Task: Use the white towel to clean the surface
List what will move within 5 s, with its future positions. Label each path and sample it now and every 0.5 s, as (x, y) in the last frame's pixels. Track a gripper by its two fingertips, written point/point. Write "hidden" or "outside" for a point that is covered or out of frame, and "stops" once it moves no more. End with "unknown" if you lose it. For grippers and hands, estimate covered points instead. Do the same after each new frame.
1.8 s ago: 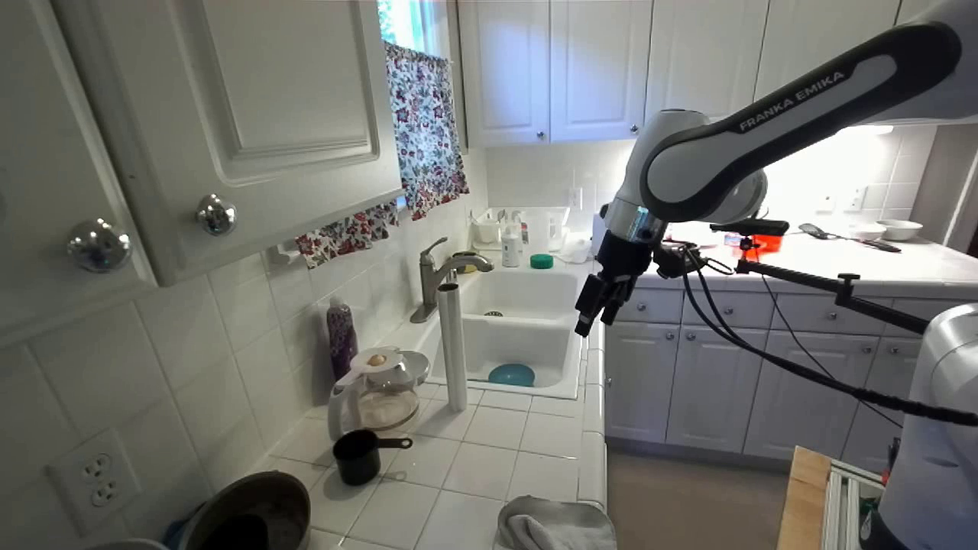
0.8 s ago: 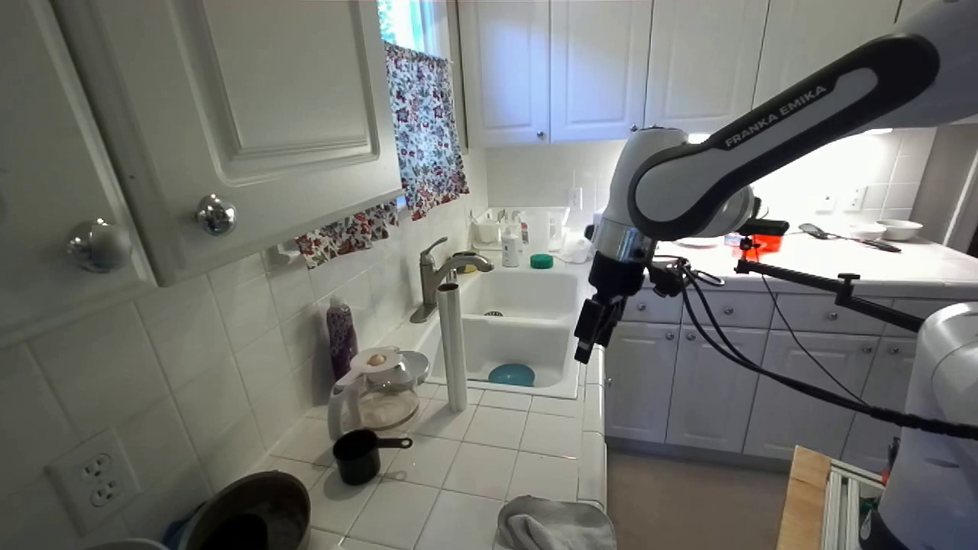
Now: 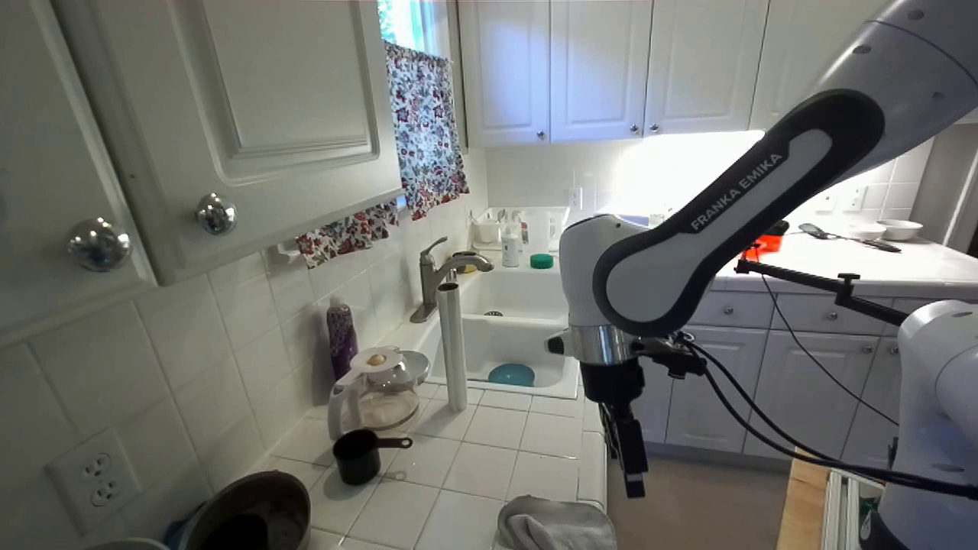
white towel: (556, 530) (556, 530) (556, 530) (556, 530) (556, 530) (556, 530) (555, 528) (552, 523) (546, 513) (525, 473) (468, 489)
gripper: (618, 456)/(634, 492) (603, 502)/(623, 542) (563, 522)/outside (549, 493)/(560, 537) (550, 493)/(559, 539) (559, 511)/outside (563, 514)/outside (556, 531)/(556, 548) (550, 522)/(550, 528) (525, 475)/(524, 479) (469, 496)/(468, 500)

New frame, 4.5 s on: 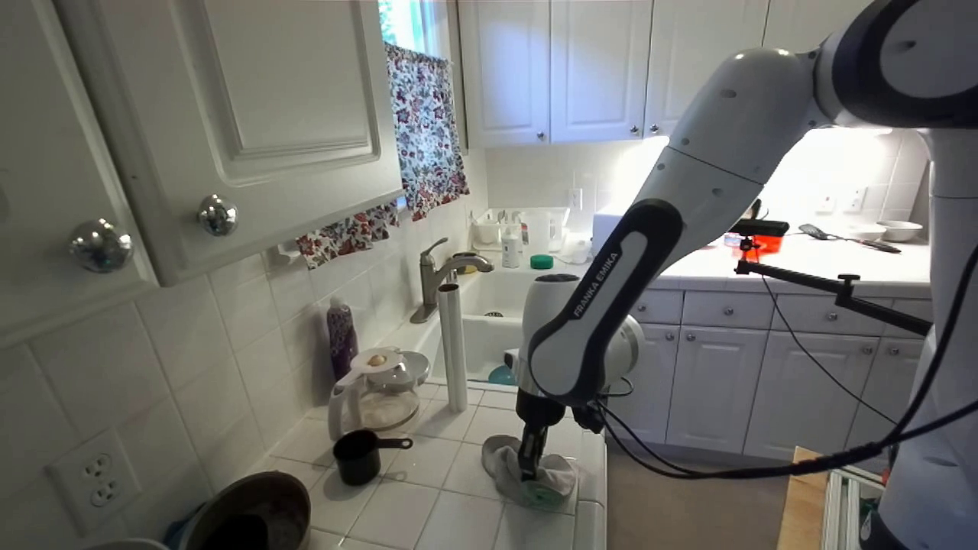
white towel: (529, 472) (471, 488) (479, 477) (491, 465) (496, 452) (492, 448) (470, 461) (444, 490) (436, 497) (472, 457) (525, 427)
gripper: (529, 477)/(527, 480) (471, 494)/(470, 498) (463, 500)/(462, 505) (490, 472)/(488, 475) (506, 447)/(504, 449) (500, 446)/(498, 449) (475, 461)/(473, 464) (447, 500)/(447, 504) (441, 507)/(442, 511) (477, 455)/(476, 459) (528, 430)/(526, 433)

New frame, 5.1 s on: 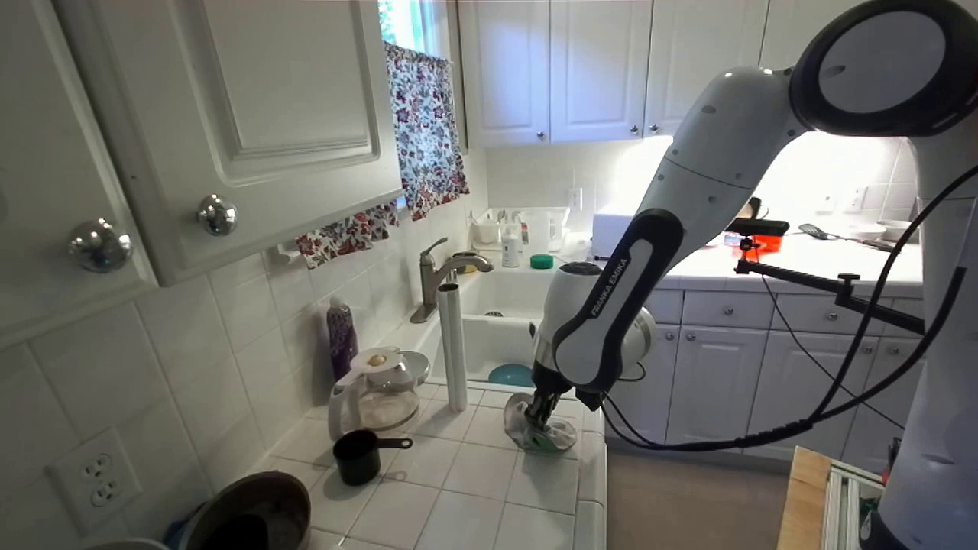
white towel: (538, 425) (517, 458) (474, 513) (468, 526) (463, 536) (481, 531) (523, 503) (541, 480) (550, 462) (559, 444) (553, 431)
gripper: (537, 430)/(535, 433) (516, 462)/(515, 466) (469, 524)/(469, 529) outside outside (483, 548)/outside (525, 513)/(523, 518) (537, 483)/(535, 487) (544, 466)/(541, 469) (550, 453)/(547, 456) (571, 416)/(567, 418)

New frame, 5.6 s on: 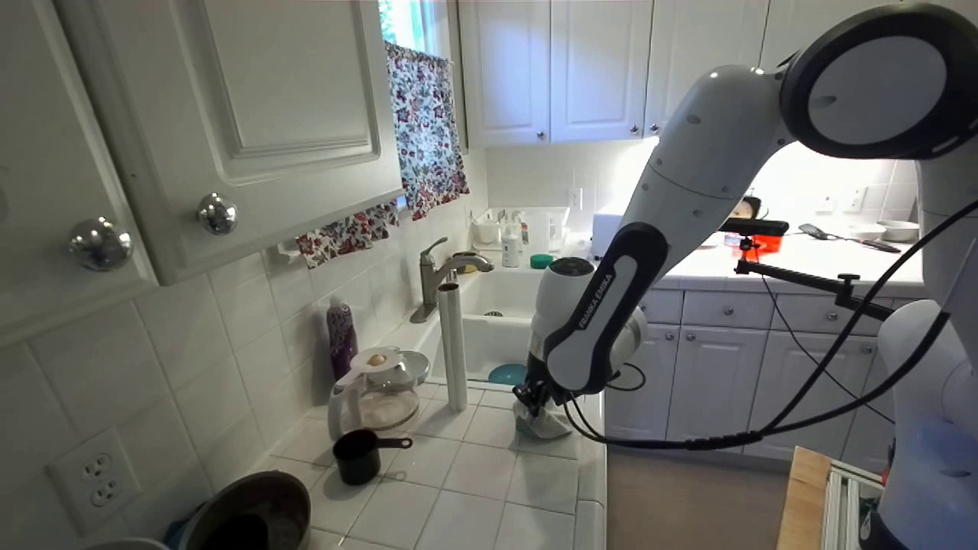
white towel: (542, 419) (501, 442) (460, 466) (435, 475) (444, 457) (452, 438) (483, 451) (516, 439) (523, 423) (516, 423) (502, 423)
gripper: (536, 411)/(533, 413) (498, 454)/(495, 458) (453, 495)/(451, 499) (427, 480)/(425, 484) (435, 455)/(433, 458) (455, 443)/(452, 445) (485, 457)/(482, 458) (518, 442)/(515, 443) (522, 426)/(519, 428) (516, 428)/(513, 431) (508, 422)/(506, 425)

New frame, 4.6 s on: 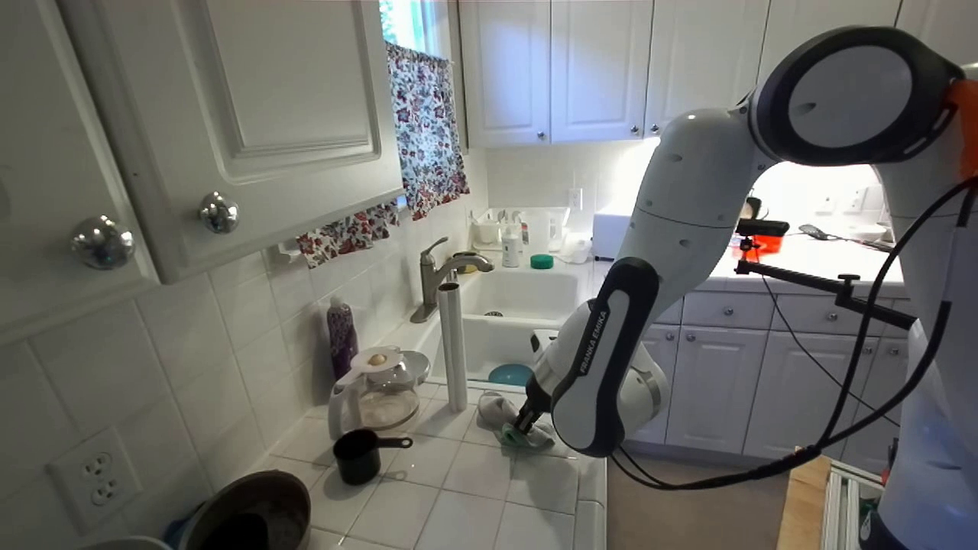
white towel: (515, 423) (497, 425) (454, 451) (447, 439) (440, 428) (429, 429) (410, 454) (431, 484) (460, 492) (501, 464) (543, 437)
gripper: (517, 426)/(514, 430) (499, 424)/(498, 428) (455, 453)/(454, 457) (439, 438)/(438, 442) (432, 424)/(431, 428) (433, 419)/(431, 423) (410, 455)/(408, 459) (421, 529)/(421, 534) (471, 479)/(470, 483) (522, 433)/(520, 436) (574, 422)/(570, 424)

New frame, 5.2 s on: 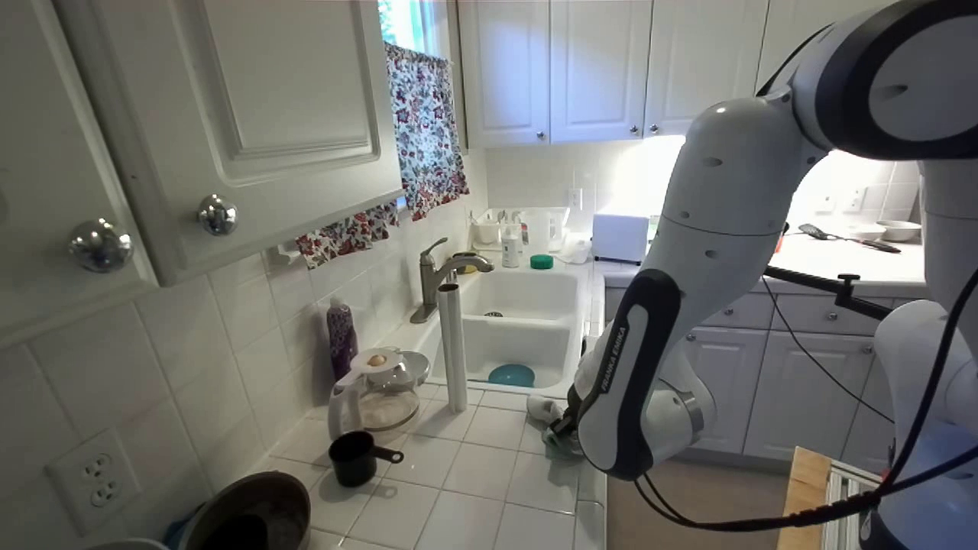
white towel: (559, 426) (505, 495) (480, 540) (522, 512) (564, 446) (566, 418) (523, 439) (483, 463) (459, 481) (456, 505) (454, 519)
gripper: (564, 431)/(560, 434) (509, 502)/(506, 507) outside (531, 515)/(529, 520) (575, 438)/(573, 441) (582, 412)/(579, 415) (525, 442)/(522, 445) (477, 465)/(476, 469) (467, 484)/(467, 490) (463, 502)/(466, 520) (461, 459)/(459, 499)

